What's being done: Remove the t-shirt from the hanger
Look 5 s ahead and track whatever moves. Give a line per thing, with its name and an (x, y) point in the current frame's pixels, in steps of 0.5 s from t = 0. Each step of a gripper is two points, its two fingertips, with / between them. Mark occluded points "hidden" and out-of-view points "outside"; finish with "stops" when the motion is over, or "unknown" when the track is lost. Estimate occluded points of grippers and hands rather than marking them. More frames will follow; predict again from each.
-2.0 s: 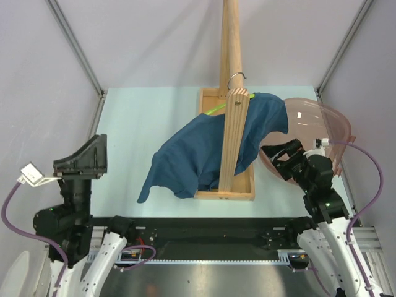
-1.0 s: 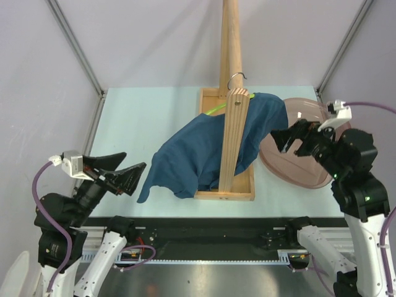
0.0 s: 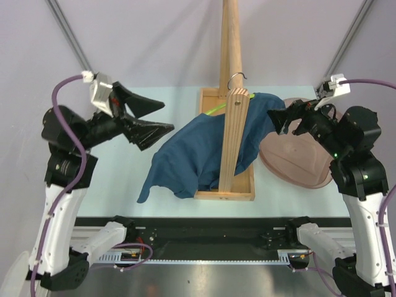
blue t-shirt: (212, 145) (212, 145) (224, 141) (222, 135) (210, 127) (200, 120) (186, 131) (207, 134) (216, 139) (216, 144) (217, 145)
green hanger: (237, 110) (237, 110) (238, 106) (235, 96) (226, 83) (206, 74) (183, 86) (217, 100) (238, 111) (242, 116) (242, 117)
robot's left gripper: (166, 103)/(175, 122) (202, 94)/(210, 108) (209, 110)/(215, 116) (211, 109)/(212, 111) (206, 93)/(207, 94) (185, 81)/(187, 82) (172, 98)/(173, 98) (202, 109)/(202, 108) (224, 116)/(224, 116) (229, 121)/(229, 121) (229, 125)/(229, 125)
robot's right gripper: (270, 110)/(293, 104) (283, 125)/(308, 118) (286, 137)/(312, 129) (284, 142)/(310, 135) (285, 143)/(310, 135) (285, 145)/(311, 138) (282, 144)/(307, 139) (261, 122)/(281, 127) (253, 103)/(269, 107) (239, 107)/(251, 107) (235, 103)/(248, 100)

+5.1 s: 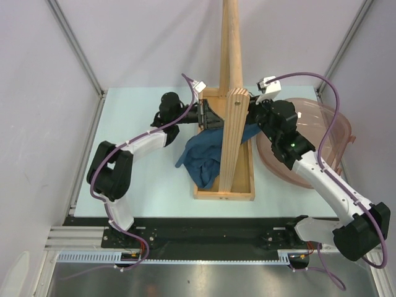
blue t-shirt: (217, 145) (217, 145) (221, 142) (219, 136) (217, 135) (215, 133) (212, 130) (211, 129) (211, 128) (211, 127) (215, 138)
green hanger: (242, 117) (240, 118) (239, 115) (237, 108) (237, 106) (237, 104) (238, 102) (238, 101) (238, 99) (236, 97) (235, 104)
robot's left gripper: (229, 125)/(229, 125) (227, 124)/(227, 124) (207, 114)/(215, 123) (171, 115)/(184, 126) (178, 124)/(183, 130) (178, 124)/(178, 124) (163, 112)/(163, 112) (161, 104)/(161, 104) (165, 105)/(165, 105) (157, 104)/(167, 108) (150, 101)/(163, 103)
robot's right gripper: (235, 104)/(248, 101) (236, 100)/(236, 100) (235, 99)/(235, 99) (240, 89)/(240, 89) (244, 89)/(244, 89) (246, 90)/(246, 90) (251, 88)/(251, 88) (253, 90)/(253, 90) (232, 86)/(232, 86) (241, 77)/(241, 77) (232, 86)/(232, 86)

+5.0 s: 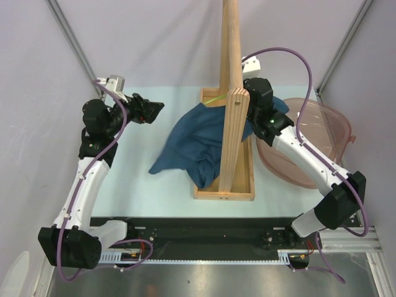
green hanger: (236, 104) (225, 111) (223, 114) (221, 114) stops
robot's left gripper: (149, 101)/(163, 103) (194, 109)/(201, 117) (201, 110)/(206, 115) (209, 117)/(210, 117) (204, 114)/(205, 114) stops
robot's right gripper: (233, 85)/(233, 85) (215, 98)/(215, 98) (208, 103)/(208, 103) (206, 104)/(209, 103) (249, 107)/(270, 108) (262, 113)/(275, 116) (259, 111)/(264, 111) (260, 110)/(260, 110) (265, 108)/(265, 108) (268, 110)/(268, 110) (268, 109)/(282, 114)

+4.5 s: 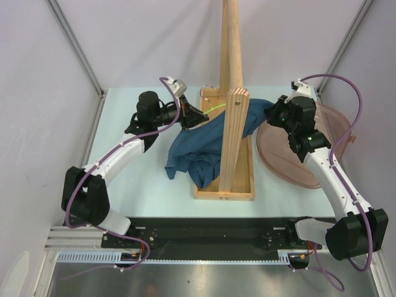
robot's right gripper: (268, 110)/(268, 110) (270, 110)/(284, 115) (271, 129)/(285, 127) (261, 121)/(274, 115) (273, 112)/(273, 112) (279, 105)/(279, 105) (259, 107)/(274, 111) (228, 111)/(241, 113) (229, 107)/(239, 108) (232, 105)/(232, 105) (216, 108)/(216, 108)

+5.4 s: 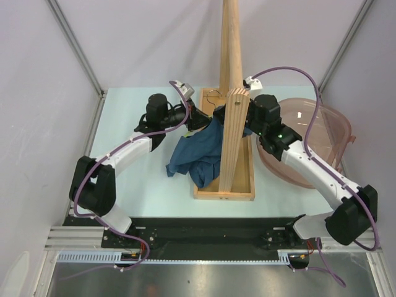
blue t-shirt: (213, 144) (217, 145) (217, 145) (215, 146) (214, 141) (213, 139) (210, 137) (212, 140) (213, 141) (211, 143) (210, 144)
green hanger: (223, 117) (228, 122) (230, 121) (228, 119) (230, 115) (230, 111) (228, 104) (224, 107) (213, 109) (209, 119) (205, 123)
robot's left gripper: (213, 120)/(213, 120) (218, 125)/(219, 125) (220, 123)/(220, 123) (210, 115)/(218, 124) (168, 126)/(182, 131) (173, 145)/(173, 145) (151, 138)/(151, 138) (158, 146)/(158, 146) (149, 138)/(166, 138) (167, 105)/(186, 111) (185, 129)/(195, 133)
robot's right gripper: (215, 112)/(224, 110) (219, 97)/(228, 94) (210, 100)/(220, 97) (215, 97)/(215, 97) (227, 85)/(227, 85) (231, 81)/(231, 81) (247, 73)/(247, 73) (250, 75)/(250, 75) (221, 74)/(221, 74) (205, 85)/(205, 85) (199, 90)/(199, 90)

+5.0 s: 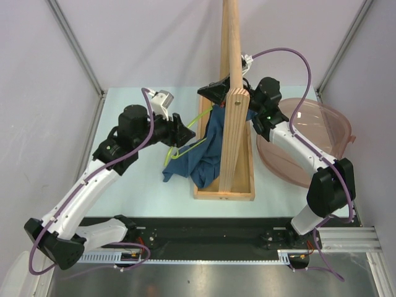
blue t-shirt: (210, 144) (205, 144) (200, 140) (199, 135) (200, 133) (205, 133) (209, 140) stops
green hanger: (206, 123) (196, 122) (187, 119) (187, 113) (189, 107) (181, 114) (160, 115) (197, 72) (225, 47) (232, 43) (235, 54)
robot's left gripper: (185, 129)/(195, 133) (183, 138)/(184, 139) (165, 135)/(166, 135) (172, 130)/(173, 131) (175, 124)/(176, 125) (169, 131)/(170, 131) (146, 138)/(147, 138) (179, 90)/(181, 90) (204, 59)/(205, 60) (208, 62)/(209, 63) (211, 72)/(212, 72)
robot's right gripper: (199, 90)/(199, 90) (194, 93)/(198, 88) (210, 84)/(219, 78) (218, 92)/(226, 87) (215, 97)/(218, 96) (233, 91)/(233, 91) (249, 91)/(249, 91) (241, 91)/(241, 91) (244, 92)/(244, 92) stops

